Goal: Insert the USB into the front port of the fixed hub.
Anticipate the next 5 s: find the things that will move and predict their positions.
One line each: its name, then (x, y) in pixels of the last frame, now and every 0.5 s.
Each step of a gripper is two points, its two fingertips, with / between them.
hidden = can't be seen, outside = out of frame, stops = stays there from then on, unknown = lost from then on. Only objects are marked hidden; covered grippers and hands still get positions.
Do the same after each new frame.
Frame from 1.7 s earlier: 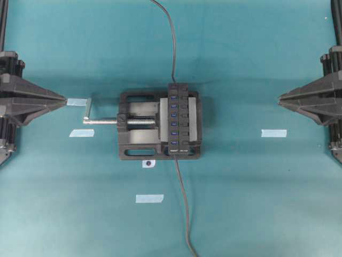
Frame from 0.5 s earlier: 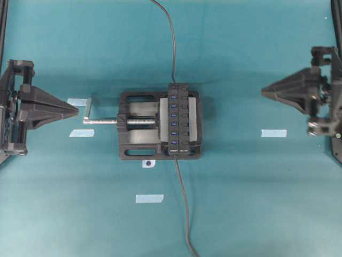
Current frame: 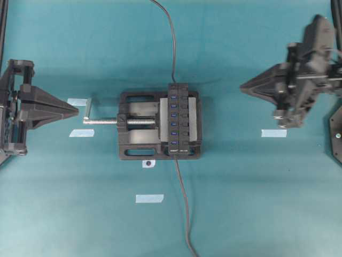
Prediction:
robot's right gripper: (244, 86)/(244, 86) (227, 79)/(227, 79) (205, 77)/(205, 77) (191, 78)/(191, 78) (187, 81)/(187, 81) (185, 82)/(185, 80) (178, 96)/(186, 67) (173, 94)/(181, 66) (173, 93)/(180, 66) (173, 89)/(179, 69) (175, 82)/(175, 79)

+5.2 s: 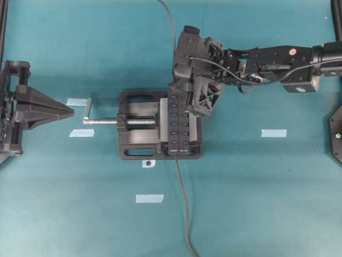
black USB plug with cable: (174, 86) (174, 86) (172, 86) (172, 93) (172, 107) (172, 120) (173, 126) (173, 132) (173, 138) stops
robot's right gripper: (175, 82)/(176, 80) (174, 82)/(175, 80) (172, 85)/(173, 82) (173, 91)/(174, 88) (170, 109)/(170, 106) (171, 121)/(171, 118) (171, 132)/(172, 129) (172, 137)/(173, 134) stops

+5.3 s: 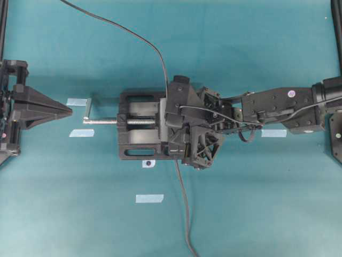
robot's right gripper: (173, 137)/(174, 134) (173, 137)/(174, 135) (174, 140)/(174, 137) (176, 141)/(177, 139) (173, 142)/(174, 140) (173, 143)/(174, 140) (173, 143)/(174, 138) (171, 156)/(175, 131) (170, 154)/(175, 127) stops

